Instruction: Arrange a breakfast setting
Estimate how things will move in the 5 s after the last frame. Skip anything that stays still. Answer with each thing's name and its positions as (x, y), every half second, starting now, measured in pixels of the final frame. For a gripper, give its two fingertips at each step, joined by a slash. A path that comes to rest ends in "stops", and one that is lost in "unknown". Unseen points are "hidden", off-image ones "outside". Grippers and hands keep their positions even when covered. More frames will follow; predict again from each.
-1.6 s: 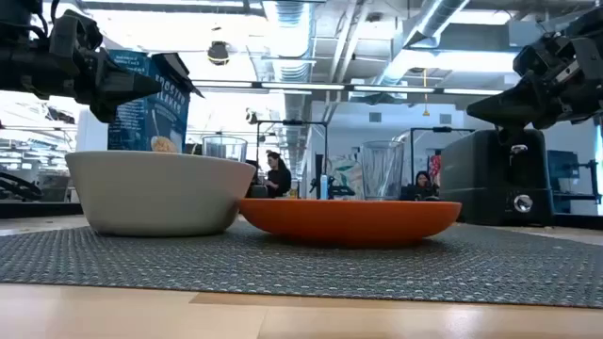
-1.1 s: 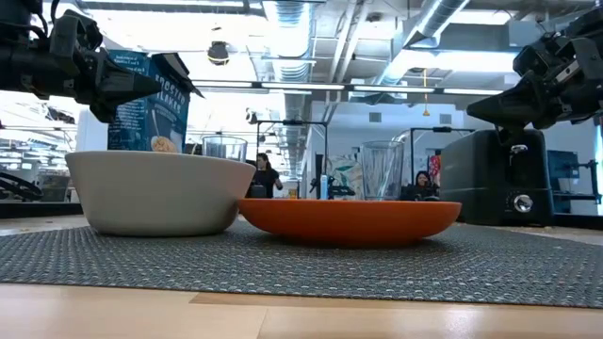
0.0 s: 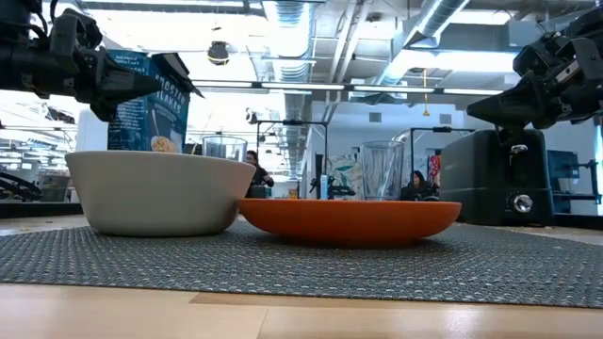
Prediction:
blue Frosted Flakes cereal box: (148, 128) (148, 128) (148, 128) (148, 128) (148, 128) (147, 128) (147, 128) (145, 129) (145, 130) (139, 127) (137, 113)
robot's left gripper: (161, 87)/(161, 87) (155, 43)/(155, 43) (163, 10)/(163, 10) outside (144, 10)/(159, 1) (141, 53)/(154, 53) (143, 80)/(154, 81) (134, 104)/(140, 107) (137, 106)/(137, 106) (129, 96)/(129, 96) (126, 86)/(126, 86)
robot's right gripper: (469, 113)/(467, 115) (469, 113)/(467, 115) (469, 113)/(467, 115) (468, 112)/(466, 114) (467, 109)/(465, 111) (467, 114)/(466, 116) (467, 115)/(466, 117) (467, 115)/(466, 118) (467, 114)/(466, 116) (464, 112)/(462, 119) (468, 100)/(457, 123)

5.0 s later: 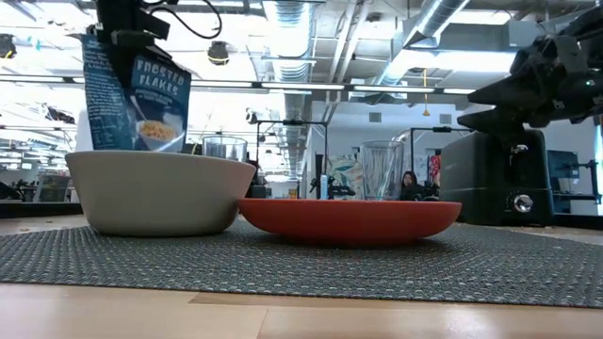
blue Frosted Flakes cereal box: (137, 113) (170, 83) (203, 53) (236, 24) (291, 13) (329, 12) (345, 12) (347, 10) (343, 10) (340, 8) (345, 6)
robot's left gripper: (126, 86)/(126, 86) (137, 51)/(137, 51) (152, 22)/(152, 22) outside outside outside outside outside outside outside outside
robot's right gripper: (468, 100)/(457, 123) (468, 94)/(456, 119) (467, 92)/(455, 120) (465, 67)/(454, 98) (466, 47)/(452, 82) (463, 25)/(441, 63) (451, 7)/(428, 44) (406, 6)/(386, 40) outside/(375, 20) outside/(371, 15) outside/(368, 8)

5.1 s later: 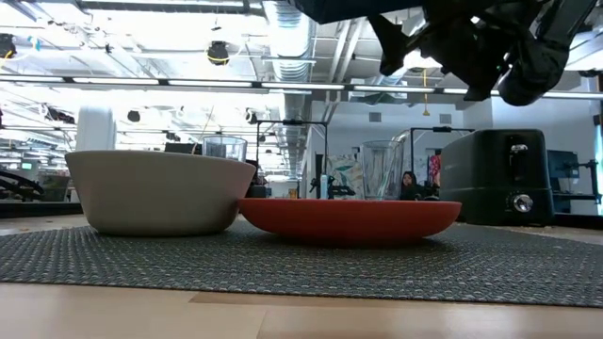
blue Frosted Flakes cereal box: (346, 6) (336, 7) (327, 9) (327, 11) (329, 14) (326, 13) (327, 12) (332, 12) (339, 11) (338, 13) (334, 15)
robot's right gripper: outside/(368, 8) outside/(359, 24) outside/(358, 29) outside/(355, 40) outside/(355, 30) outside/(354, 7) outside/(356, 2) outside outside outside/(364, 0) outside/(365, 3)

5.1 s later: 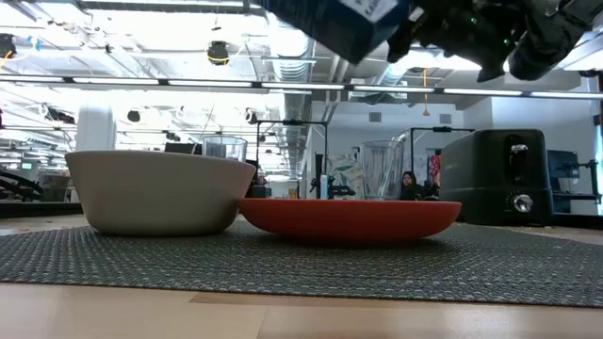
blue Frosted Flakes cereal box: (334, 15) (334, 16) (316, 19) (301, 33) (297, 45) (293, 50) (288, 56) (285, 55) (285, 50) (279, 49) (271, 51)
robot's right gripper: outside/(365, 8) outside/(378, 0) outside/(381, 15) (419, 5)/(389, 45) (419, 11)/(391, 52) outside/(389, 38) outside/(381, 39) outside/(374, 29) outside/(375, 13) outside/(361, 16) outside/(360, 13)

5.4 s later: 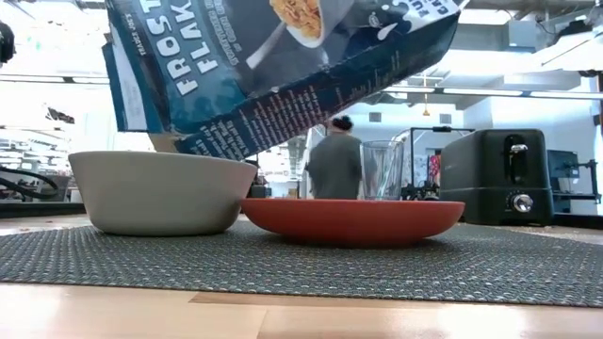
blue Frosted Flakes cereal box: (271, 51) (271, 51) (272, 51) (273, 52) (275, 53) (281, 50) (294, 48) (309, 46) (324, 42) (324, 38) (335, 31)
robot's right gripper: outside/(360, 12) outside/(358, 9) outside/(358, 10) outside/(360, 12) outside/(360, 11) outside/(370, 16) outside/(387, 2) outside/(397, 19) outside/(415, 36) (452, 6)/(415, 42) outside/(420, 30)

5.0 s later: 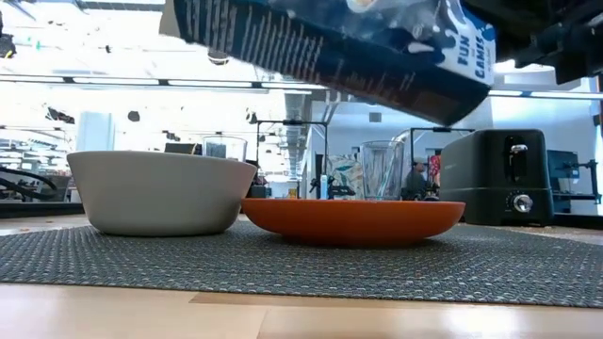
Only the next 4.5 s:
blue Frosted Flakes cereal box: (335, 31) (363, 20) (390, 9) (353, 6) (318, 7) (291, 7) (266, 9) (229, 14) (196, 20) (187, 22)
robot's right gripper: outside/(420, 30) outside outside outside outside outside outside outside/(356, 10) outside/(370, 23) (402, 2)/(370, 38)

